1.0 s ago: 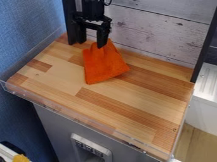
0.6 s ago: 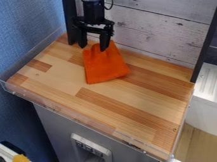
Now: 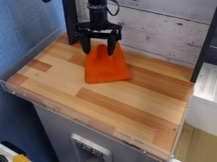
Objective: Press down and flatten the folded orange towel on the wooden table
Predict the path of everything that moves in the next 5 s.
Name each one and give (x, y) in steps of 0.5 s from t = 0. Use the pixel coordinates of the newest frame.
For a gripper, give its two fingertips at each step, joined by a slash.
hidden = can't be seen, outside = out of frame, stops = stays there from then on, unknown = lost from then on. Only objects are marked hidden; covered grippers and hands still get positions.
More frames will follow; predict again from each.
folded orange towel: (107, 64) (109, 65) (110, 66) (110, 66) (110, 66) (110, 67) (112, 69) (118, 74) (122, 75) stops
black robot gripper: (87, 54)/(110, 55) (94, 54)/(115, 54) (104, 56)/(110, 56) (107, 62)/(111, 62) (110, 68)/(114, 68) (110, 71)/(114, 71) (111, 74)/(115, 75) (116, 79)/(120, 80) (124, 73)/(131, 75) (133, 56)/(149, 60) (143, 39)/(168, 45)

